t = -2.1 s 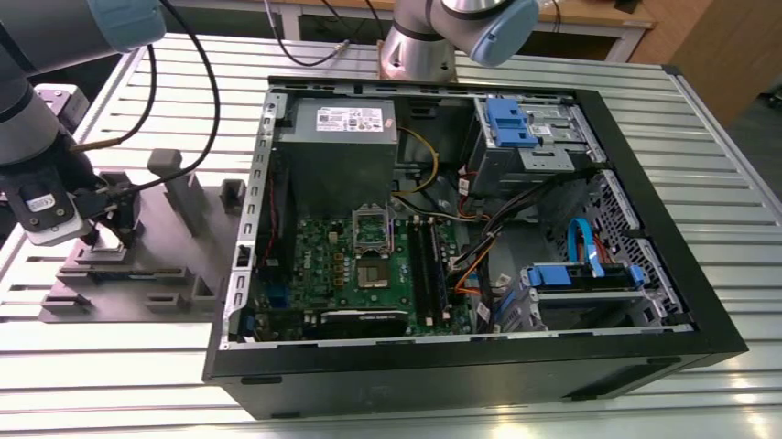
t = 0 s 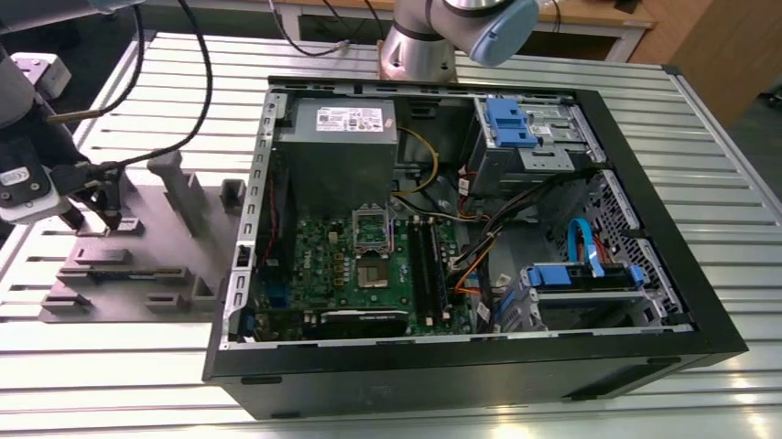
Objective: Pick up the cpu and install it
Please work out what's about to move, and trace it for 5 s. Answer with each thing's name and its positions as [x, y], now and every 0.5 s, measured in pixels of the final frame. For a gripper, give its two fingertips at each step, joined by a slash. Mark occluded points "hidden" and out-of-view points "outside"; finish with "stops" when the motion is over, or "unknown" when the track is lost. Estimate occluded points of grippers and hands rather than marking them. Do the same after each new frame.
square silver CPU: [94, 224] [88, 218] [82, 211] [79, 208] [78, 207] [77, 206] stops
gripper: [118, 234]/[86, 235] [113, 228]/[80, 229] [108, 222]/[74, 222] [105, 219]/[71, 219] [104, 218]/[70, 219] [104, 217]/[69, 218] [103, 217]/[69, 217] stops

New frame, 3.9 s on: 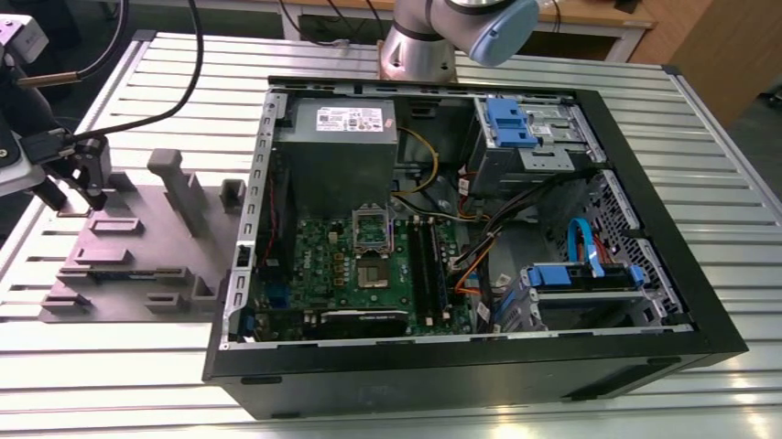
square silver CPU: [76, 205] [75, 204] [73, 202] [71, 200] [69, 197] [63, 190] [52, 179] [42, 168] [29, 157] [18, 144] [15, 140]
gripper: [103, 216]/[68, 216] [102, 216]/[68, 216] [101, 214]/[66, 214] [98, 211]/[63, 211] [97, 209]/[61, 210] [91, 202]/[55, 203] [81, 191]/[44, 192] [71, 180]/[32, 180] [62, 169]/[21, 169] [53, 158]/[10, 159] [48, 153]/[5, 153]

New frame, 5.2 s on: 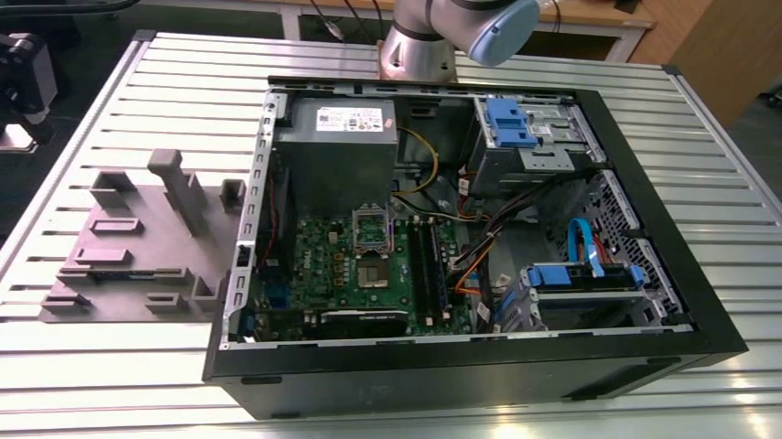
square silver CPU: [13, 139] [13, 138] [12, 137] [10, 135] [9, 134] [9, 133] [16, 133] [24, 134] [29, 134] stops
gripper: [47, 152]/[4, 152] [47, 151]/[3, 151] [47, 151]/[3, 151] [45, 149]/[1, 149] [43, 147]/outside [43, 146]/outside [48, 147]/[4, 147] [57, 147]/[13, 147] [62, 147]/[19, 147] stops

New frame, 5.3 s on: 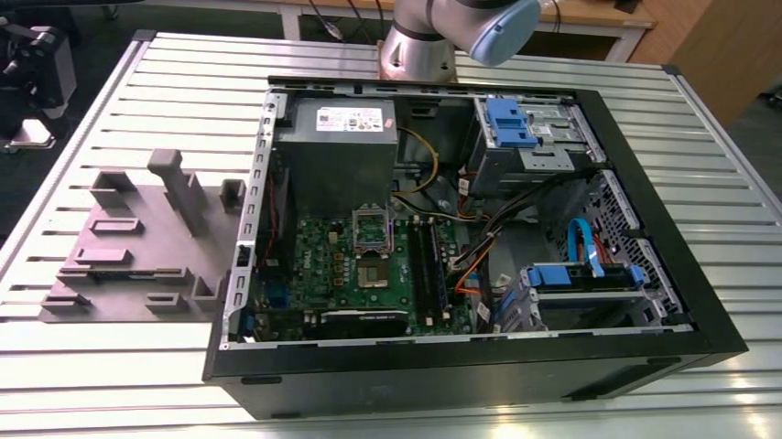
square silver CPU: [32, 134] [45, 135] [61, 136] [79, 137] [99, 138] [119, 139] [137, 140] [149, 141] [165, 142] [183, 143] [203, 144]
gripper: [66, 148]/[22, 148] [76, 148]/[32, 148] [90, 149]/[48, 149] [107, 150]/[65, 150] [124, 151]/[83, 151] [145, 152]/[104, 153] [163, 153]/[122, 153] [175, 153]/[135, 153] [189, 154]/[149, 154] [205, 154]/[165, 154] [226, 154]/[187, 154]

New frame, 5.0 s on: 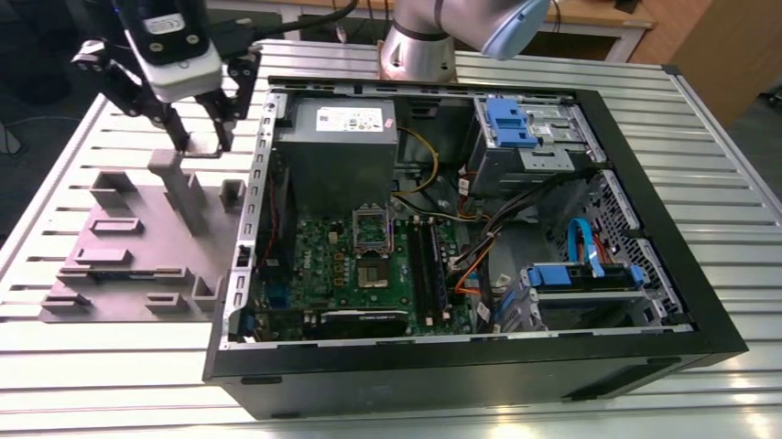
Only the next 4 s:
square silver CPU: [203, 144] [217, 145] [232, 145] [247, 146] [260, 147] [273, 147] [285, 148] [298, 148] [308, 149]
gripper: [226, 154]/[187, 154] [248, 154]/[209, 154] [271, 154]/[232, 154] [279, 154]/[241, 154] [279, 154]/[241, 154] [280, 154]/[241, 154] [292, 155]/[254, 155] [312, 155]/[274, 156] [333, 156]/[295, 156]

